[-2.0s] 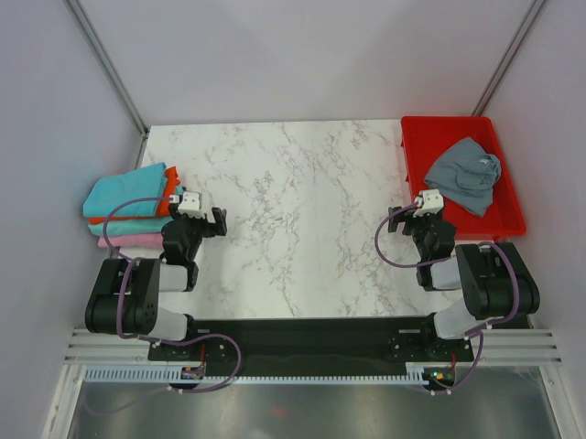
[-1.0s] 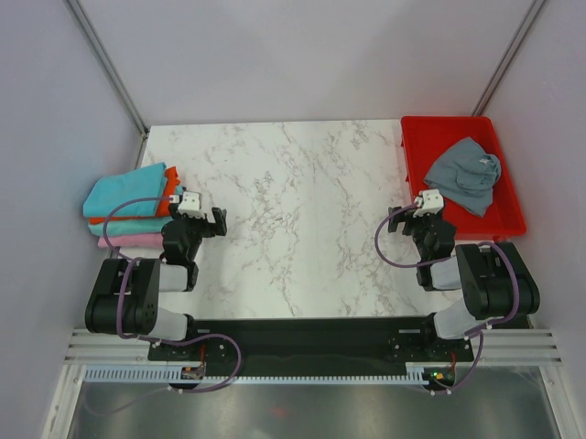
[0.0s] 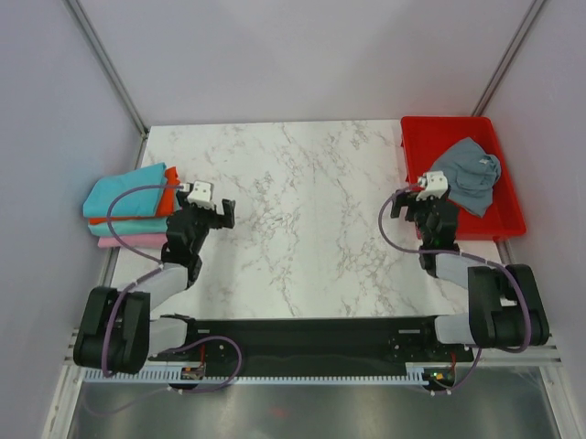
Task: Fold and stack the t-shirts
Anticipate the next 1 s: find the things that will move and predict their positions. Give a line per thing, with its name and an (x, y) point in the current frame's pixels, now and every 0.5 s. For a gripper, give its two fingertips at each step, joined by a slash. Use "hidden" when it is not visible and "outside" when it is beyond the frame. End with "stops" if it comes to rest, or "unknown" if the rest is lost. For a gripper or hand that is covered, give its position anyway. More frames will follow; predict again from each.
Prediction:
robot's left gripper: (204, 194)/(233, 200) (191, 110)/(226, 116) (222, 147)/(249, 149)
robot's right gripper: (393, 195)/(422, 192) (413, 126)/(448, 125) (427, 135)/(463, 140)

